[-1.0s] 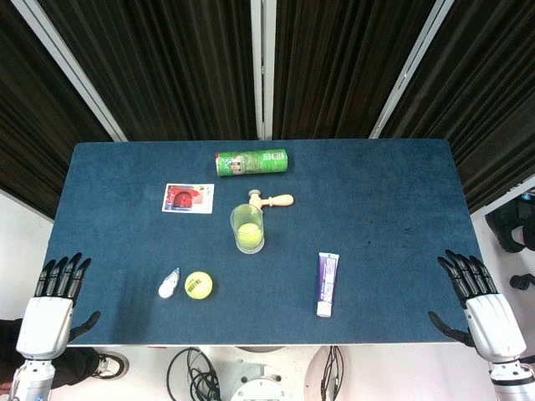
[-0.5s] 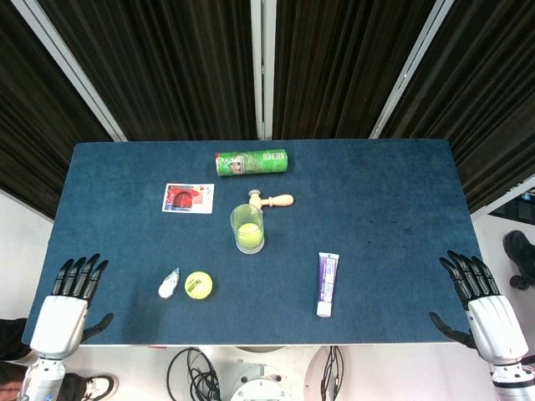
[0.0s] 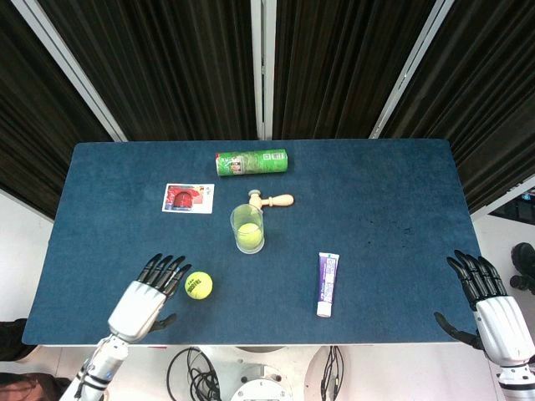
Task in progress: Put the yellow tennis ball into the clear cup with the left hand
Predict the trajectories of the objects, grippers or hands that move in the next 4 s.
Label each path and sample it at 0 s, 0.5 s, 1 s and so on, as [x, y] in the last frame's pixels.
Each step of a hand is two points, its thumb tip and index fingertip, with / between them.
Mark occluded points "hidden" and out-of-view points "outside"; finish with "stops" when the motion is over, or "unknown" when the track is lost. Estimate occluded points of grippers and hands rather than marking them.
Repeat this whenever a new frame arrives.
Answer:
yellow tennis ball: [198, 285] [198, 285] [198, 285] [200, 279] [206, 242] [236, 221] [247, 216] [250, 226] [247, 225]
left hand: [175, 316]/[191, 266] [196, 309]/[217, 261] [196, 303]/[213, 270] [198, 297]/[212, 266] [206, 258]/[218, 225] [235, 237]/[248, 205] [239, 232]/[261, 184] [206, 238]/[222, 185] [116, 303]/[114, 250]
right hand: [436, 313]/[447, 257] [438, 312]/[451, 256] [444, 310]/[459, 254] [446, 309]/[462, 252] [446, 308]/[462, 251] [448, 306]/[465, 250] [448, 307]/[465, 251] [446, 308]/[462, 251] [427, 319]/[431, 265]

